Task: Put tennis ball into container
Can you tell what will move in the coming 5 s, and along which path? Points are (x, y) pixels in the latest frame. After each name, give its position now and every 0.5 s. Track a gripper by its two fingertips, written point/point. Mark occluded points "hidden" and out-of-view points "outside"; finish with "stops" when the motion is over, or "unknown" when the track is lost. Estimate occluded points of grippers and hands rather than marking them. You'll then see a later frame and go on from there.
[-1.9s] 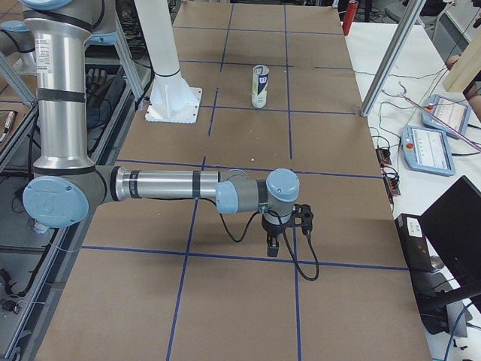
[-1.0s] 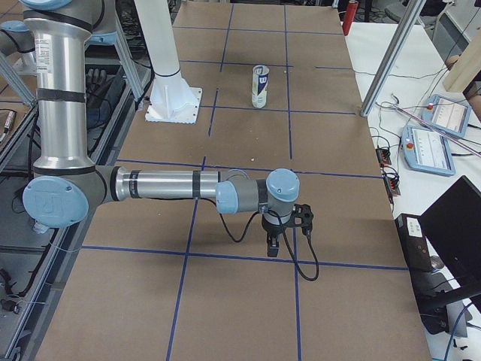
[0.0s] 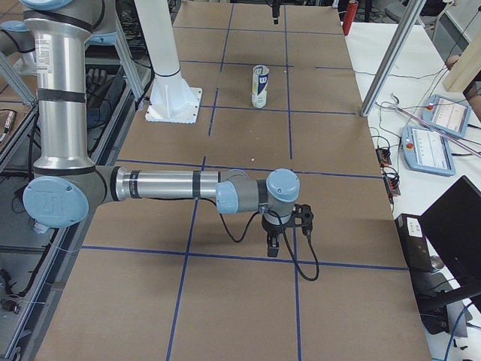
yellow tennis ball: hidden hidden hidden hidden hidden hidden hidden hidden hidden (272, 30) (269, 43)
left gripper: (276, 24)/(276, 18) (272, 47)/(272, 41) (269, 68)/(269, 61) (266, 73)/(266, 67) (263, 79)/(263, 72) (261, 81)/(261, 75) (260, 81)/(260, 76) (263, 69)/(263, 65) (269, 47)/(269, 42) (272, 33)/(272, 28) (269, 45)/(269, 40)

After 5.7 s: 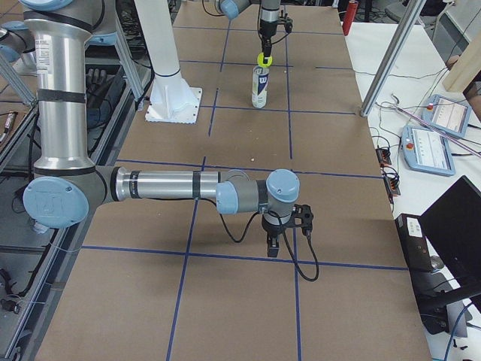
yellow tennis ball: (265, 60) (263, 68) (261, 74) stops
left gripper: (265, 62)/(265, 57) (264, 63)/(264, 57) (267, 58)/(267, 50) (276, 41)/(276, 34) (285, 23)/(285, 17) outside outside outside outside outside outside

